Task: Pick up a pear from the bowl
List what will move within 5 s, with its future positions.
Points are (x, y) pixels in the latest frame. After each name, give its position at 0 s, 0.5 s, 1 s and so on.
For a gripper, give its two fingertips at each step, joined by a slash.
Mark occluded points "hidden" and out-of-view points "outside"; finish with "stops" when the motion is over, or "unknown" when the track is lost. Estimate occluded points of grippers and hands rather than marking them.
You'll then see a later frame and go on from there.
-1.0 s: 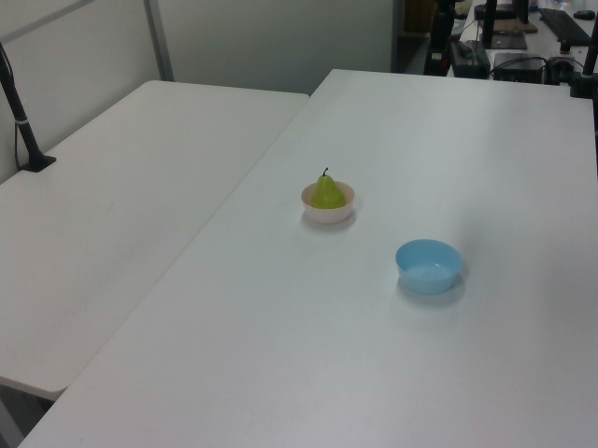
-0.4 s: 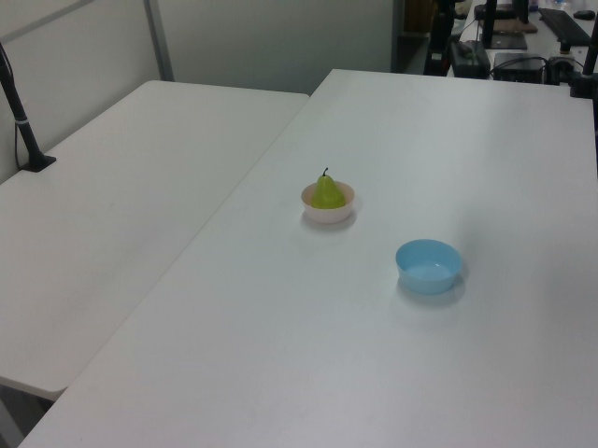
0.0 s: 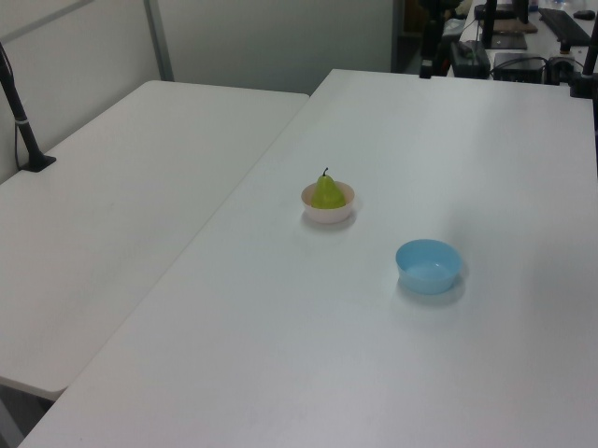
green pear: (328, 196) (328, 196) (328, 196) (328, 196) (328, 196) (328, 196) (328, 196) (327, 194) (325, 188) (326, 169) (338, 147)
gripper: (430, 63)/(425, 79) (379, 92)/(373, 109) (341, 145)/(333, 165) (335, 165)/(327, 187) (331, 176)/(325, 196) (329, 187)/(325, 203) (329, 186)/(325, 203) (329, 186)/(325, 203) (326, 180)/(322, 197) (329, 157)/(324, 173) (340, 135)/(335, 150)

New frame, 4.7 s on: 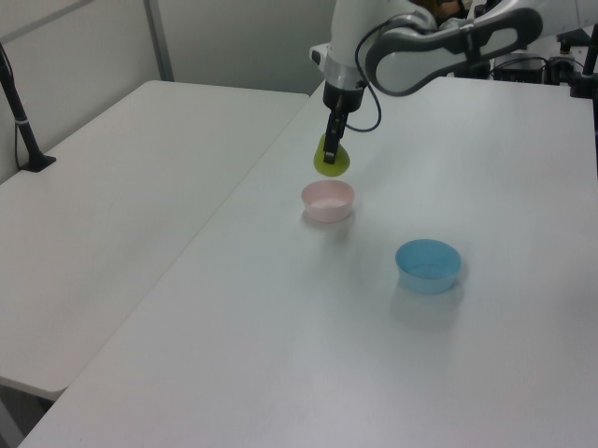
green pear: (331, 157) (346, 137) (371, 106) (389, 81) (392, 86) (390, 108) (390, 124) (389, 129) stops
gripper: (334, 145)/(329, 161) (350, 126)/(344, 141) (373, 95)/(369, 108) (393, 70)/(392, 82) (395, 74)/(392, 86) (394, 102)/(391, 115) (393, 118)/(389, 130) (392, 118)/(388, 132) (393, 81)/(387, 100) (408, 36)/(402, 52) (441, 29)/(429, 42)

